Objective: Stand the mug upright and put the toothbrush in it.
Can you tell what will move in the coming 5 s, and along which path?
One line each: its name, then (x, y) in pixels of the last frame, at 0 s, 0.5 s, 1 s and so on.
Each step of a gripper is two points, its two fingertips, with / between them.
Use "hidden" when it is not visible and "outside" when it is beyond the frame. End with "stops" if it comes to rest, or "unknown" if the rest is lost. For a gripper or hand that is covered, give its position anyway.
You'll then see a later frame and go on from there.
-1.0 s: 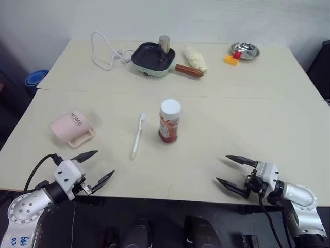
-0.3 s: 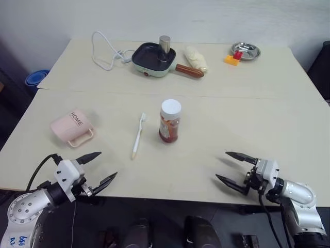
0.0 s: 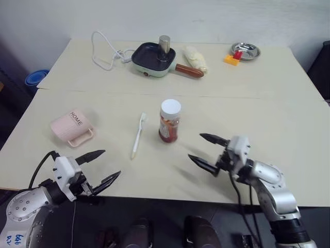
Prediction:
red sauce bottle with white cap: (170, 121) (197, 114) (231, 107) (278, 114) (274, 114) (283, 121) (278, 118) stops
pink mug: (72, 128) (70, 128) (66, 129) (66, 130) (60, 132) (69, 128) (64, 129) (108, 123) (157, 116) (186, 115) (182, 123)
white toothbrush: (138, 136) (137, 136) (135, 137) (134, 137) (129, 138) (137, 136) (133, 137) hidden hidden hidden (130, 136)
left gripper: (106, 150)/(121, 171) (114, 146)/(129, 168) (124, 143)/(138, 165) (122, 139)/(136, 160) (81, 144)/(99, 160) (45, 160)/(69, 173) (77, 138)/(95, 152) (117, 134)/(129, 144) (163, 130)/(169, 136) (185, 130)/(189, 137) (161, 139)/(166, 158)
right gripper: (200, 134)/(188, 154) (210, 118)/(196, 131) (231, 105)/(216, 112) (267, 122)/(249, 130) (255, 151)/(240, 169) (213, 141)/(203, 165) (213, 142)/(203, 166) (228, 145)/(214, 167) (243, 148)/(227, 168) (248, 148)/(230, 168) (234, 139)/(218, 160)

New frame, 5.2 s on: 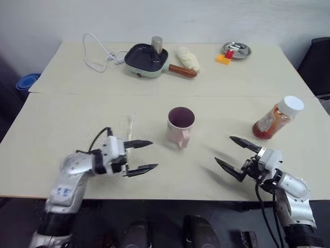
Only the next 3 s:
white toothbrush: (130, 136) (129, 138) (130, 138) (131, 131) (158, 96) (196, 87) (190, 106)
left gripper: (153, 143)/(158, 164) (111, 132)/(128, 146) (108, 131)/(124, 136) (130, 132)/(135, 134) (156, 106)/(159, 108) (190, 84)/(196, 92) (144, 118)/(154, 139)
right gripper: (229, 136)/(214, 157) (223, 131)/(212, 157) (222, 130)/(212, 158) (228, 136)/(216, 161) (250, 128)/(230, 148) (267, 119)/(241, 137) (248, 127)/(229, 148)

